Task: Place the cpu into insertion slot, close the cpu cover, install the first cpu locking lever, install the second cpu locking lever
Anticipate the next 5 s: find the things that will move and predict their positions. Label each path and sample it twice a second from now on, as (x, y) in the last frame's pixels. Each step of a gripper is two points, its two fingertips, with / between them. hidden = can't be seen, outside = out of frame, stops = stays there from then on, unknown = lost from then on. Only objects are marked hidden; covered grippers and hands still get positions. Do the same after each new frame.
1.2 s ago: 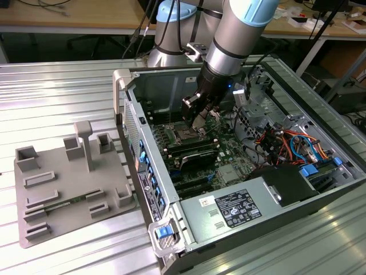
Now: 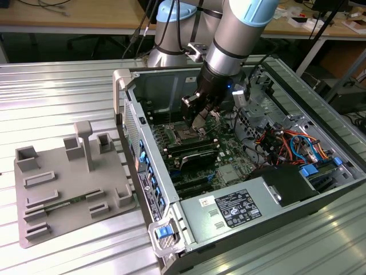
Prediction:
gripper: (201, 118)/(189, 124) (202, 119)/(189, 123) (203, 119)/(189, 123) (204, 120)/(189, 122) (204, 120)/(189, 122) (205, 121)/(189, 122) stops

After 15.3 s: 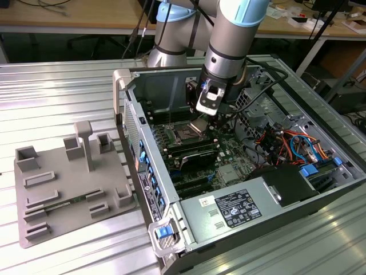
square silver CPU: (199, 125) (199, 125) (199, 125) (199, 125) (199, 125) (198, 125) (198, 125) (197, 125) (195, 124) (192, 123) (189, 121)
gripper: (207, 131)/(195, 121) (207, 131)/(195, 121) (207, 132)/(195, 121) (206, 132)/(196, 121) (206, 132)/(196, 121) (205, 133)/(196, 121) (205, 133)/(196, 121) (203, 133)/(195, 121) (201, 134)/(194, 121) (199, 131)/(192, 119) (196, 128)/(190, 115)

